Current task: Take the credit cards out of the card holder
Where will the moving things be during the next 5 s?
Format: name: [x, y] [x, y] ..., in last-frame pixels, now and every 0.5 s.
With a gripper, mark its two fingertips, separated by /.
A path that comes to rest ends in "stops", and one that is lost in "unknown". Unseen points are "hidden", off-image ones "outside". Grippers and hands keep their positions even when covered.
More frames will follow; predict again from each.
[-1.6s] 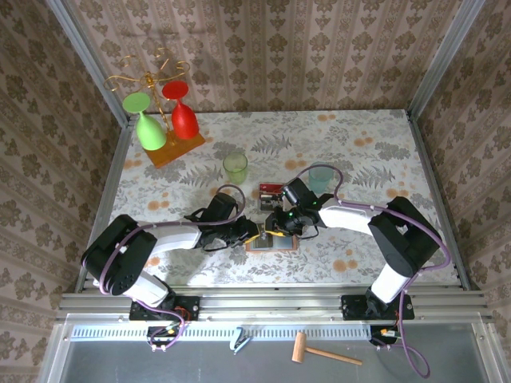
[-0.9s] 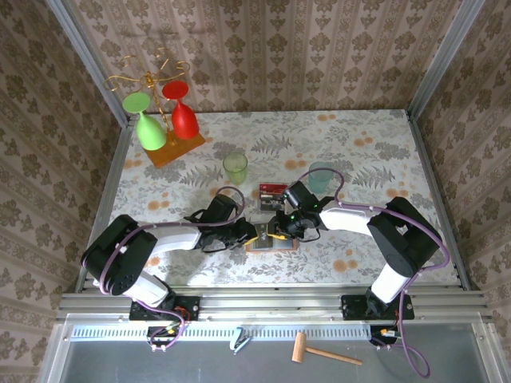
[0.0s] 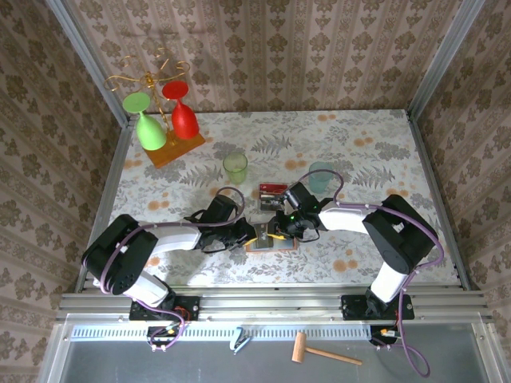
black VIP credit card: [263, 236] [263, 236] [264, 235] [272, 234] [278, 233] [279, 234] [278, 234] [276, 233] [277, 229] [278, 225] [278, 214]
robot's right gripper: [268, 233]/[272, 234] [270, 233]/[272, 234] [271, 233]/[272, 233] [279, 229]/[280, 229] [284, 231]/[285, 231] [286, 230]/[286, 230] [281, 230]/[283, 231] [280, 230]/[282, 231] [281, 232]/[282, 232] [282, 224]/[282, 224] [281, 211]/[281, 211]

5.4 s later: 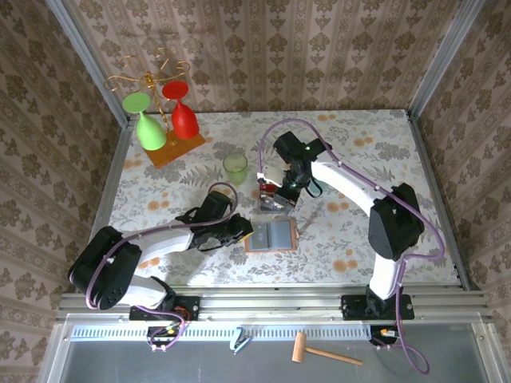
robot's left gripper: [250, 232]/[252, 230] [242, 230]/[245, 228] [240, 231]/[242, 229] [239, 229]/[242, 227] [239, 229]/[242, 227] [240, 228]/[243, 225] [244, 230]/[246, 228] [247, 231]/[248, 229] [246, 238]/[247, 237] stops
robot's right gripper: [279, 202]/[279, 202] [279, 192]/[279, 192] [276, 189]/[276, 189] [275, 193]/[275, 193] [275, 197]/[275, 194] [277, 198]/[278, 195] [278, 198]/[279, 195] [270, 208]/[273, 206] [268, 222]/[270, 222] [260, 232]/[265, 233] [260, 236]/[266, 237]

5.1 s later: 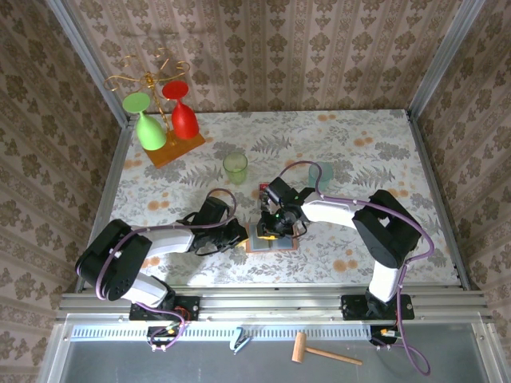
robot's left gripper: [246, 238]/[248, 237] [246, 238]/[248, 237] [246, 238]/[248, 237] [246, 238]/[248, 237] [246, 238]/[248, 236] [253, 229]/[256, 227] [253, 234]/[258, 231] [256, 233]/[260, 230] [261, 230]/[264, 228] [265, 227]/[269, 225] [271, 224]/[277, 220]
robot's right gripper: [260, 236]/[264, 237] [261, 237]/[266, 237] [263, 237]/[268, 238] [266, 236]/[271, 236] [267, 235]/[271, 236] [266, 234]/[270, 236] [267, 234]/[270, 236] [268, 233]/[271, 235] [268, 232]/[271, 234] [274, 228]/[279, 230] [287, 218]/[291, 220]

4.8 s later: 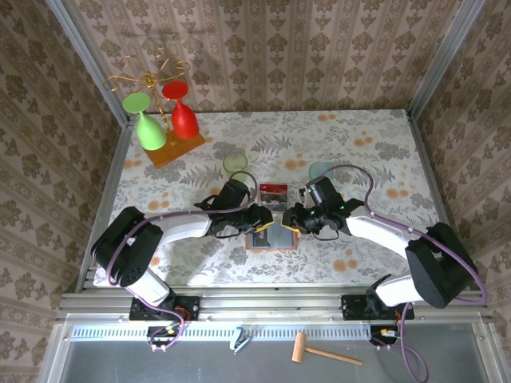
robot's left gripper: [268, 224]/[273, 221] [275, 225]/[282, 220] [279, 228]/[287, 223] [279, 227]/[288, 222] [276, 225]/[284, 219] [262, 229]/[268, 225] [254, 232]/[260, 228] [251, 238]/[256, 234] stops
robot's right gripper: [282, 223]/[287, 225] [294, 217]/[298, 220] [299, 220]/[304, 222] [299, 220]/[303, 223] [295, 222]/[299, 224] [280, 222]/[284, 224] [268, 228]/[272, 229] [265, 230]/[268, 231] [265, 232]/[269, 234] stops

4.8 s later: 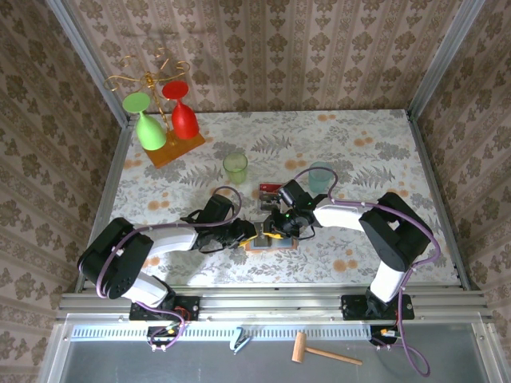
black VIP credit card: [262, 235] [263, 234] [264, 234] [264, 234] [264, 234] [264, 234] [264, 234] [265, 233] [266, 233] [274, 234] [278, 235]
robot's left gripper: [250, 238]/[256, 234] [250, 238]/[256, 234] [254, 230]/[259, 227] [256, 229]/[258, 228] [255, 232]/[256, 232] stops
robot's right gripper: [265, 232]/[270, 234] [266, 232]/[271, 233] [266, 228]/[271, 230] [269, 227]/[273, 229] [269, 228]/[273, 229] [270, 231]/[274, 233] [269, 232]/[273, 234] [269, 232]/[272, 234] [272, 231]/[273, 231] [280, 232]/[281, 232] [285, 232]/[285, 233]

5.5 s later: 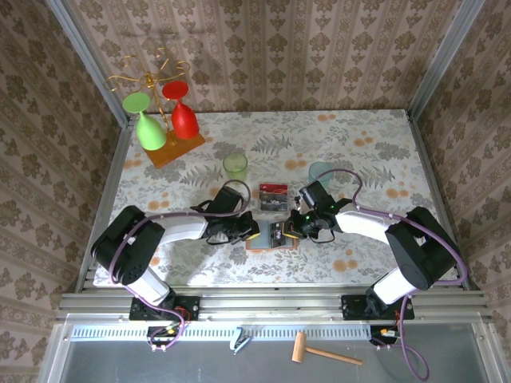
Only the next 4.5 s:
black VIP credit card: [278, 235] [278, 233] [278, 232] [279, 230] [281, 224] [292, 220] [291, 210] [282, 202] [277, 200] [275, 200]
robot's left gripper: [258, 233]/[259, 232] [265, 234]/[265, 234] [263, 232]/[263, 232] [257, 229]/[258, 228] [252, 230]/[252, 230] [247, 228]/[248, 228] [242, 229]/[243, 228] [237, 227]/[238, 226] [234, 226]/[234, 225] [233, 226]/[233, 225]
robot's right gripper: [285, 232]/[285, 232] [285, 232]/[285, 232] [284, 230]/[284, 230] [284, 226]/[284, 227] [286, 221]/[286, 221] [293, 216]/[293, 216] [293, 209]/[293, 209] [284, 197]/[284, 197] [277, 191]/[277, 191] [275, 188]/[275, 188]

